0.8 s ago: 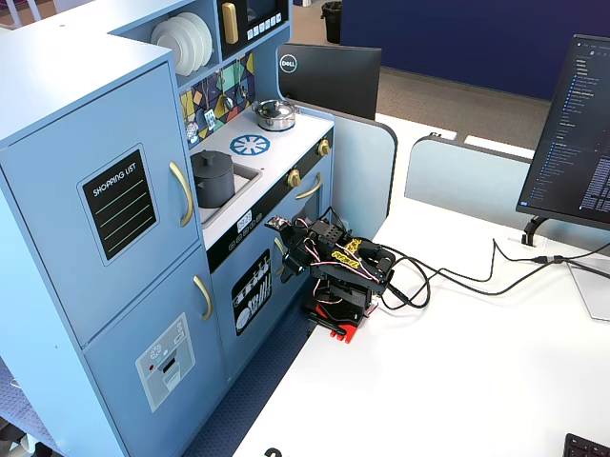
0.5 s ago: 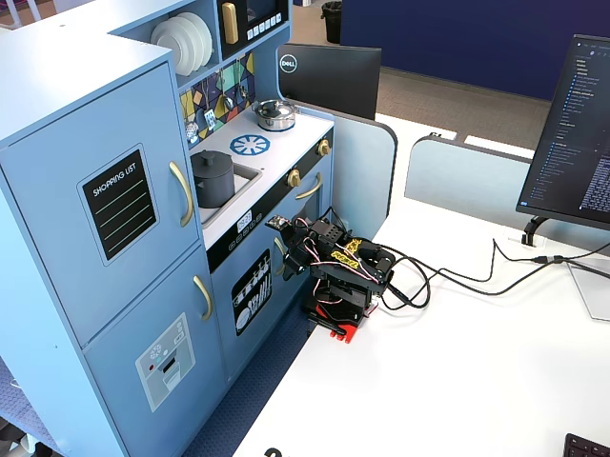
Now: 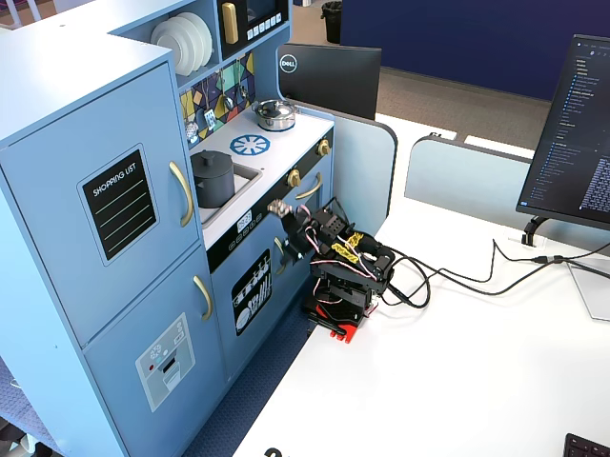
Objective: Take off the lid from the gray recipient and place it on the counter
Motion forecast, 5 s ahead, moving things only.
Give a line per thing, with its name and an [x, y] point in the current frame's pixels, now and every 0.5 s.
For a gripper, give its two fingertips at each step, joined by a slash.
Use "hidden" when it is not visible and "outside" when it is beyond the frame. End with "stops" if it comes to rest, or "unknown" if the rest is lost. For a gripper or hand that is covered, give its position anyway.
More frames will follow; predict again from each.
gray round lid: [212, 163] [212, 163] [212, 163] [212, 163] [212, 163] [212, 163] [216, 151] [220, 139] [248, 138] [263, 143] [265, 149]
black robot gripper: [277, 271]/[281, 268] [235, 178]/[243, 171] [216, 169]/[232, 157] [208, 166]/[224, 153] [200, 165]/[214, 153] [193, 166]/[202, 155] [203, 151]/[210, 144] [213, 137]/[218, 133] [242, 136]/[248, 132] [257, 140]/[263, 137] [259, 146]/[264, 143]

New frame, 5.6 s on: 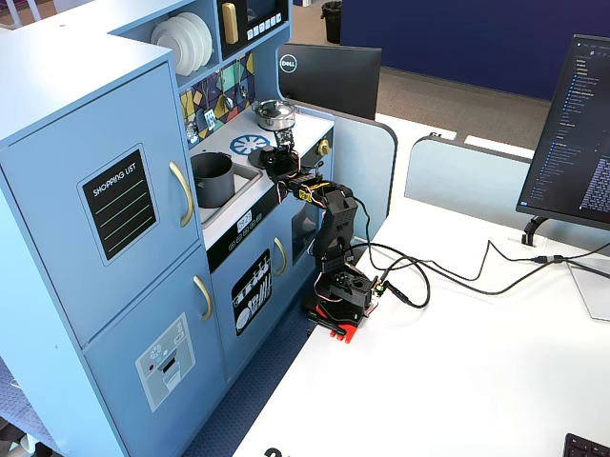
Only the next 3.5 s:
black robot gripper: [260, 154]/[266, 150] [248, 155]/[266, 149] [243, 156]/[268, 146] [245, 142]/[273, 135] [260, 204]/[275, 199] [279, 269]/[284, 265] [282, 281]/[285, 278] [282, 280]/[285, 277]

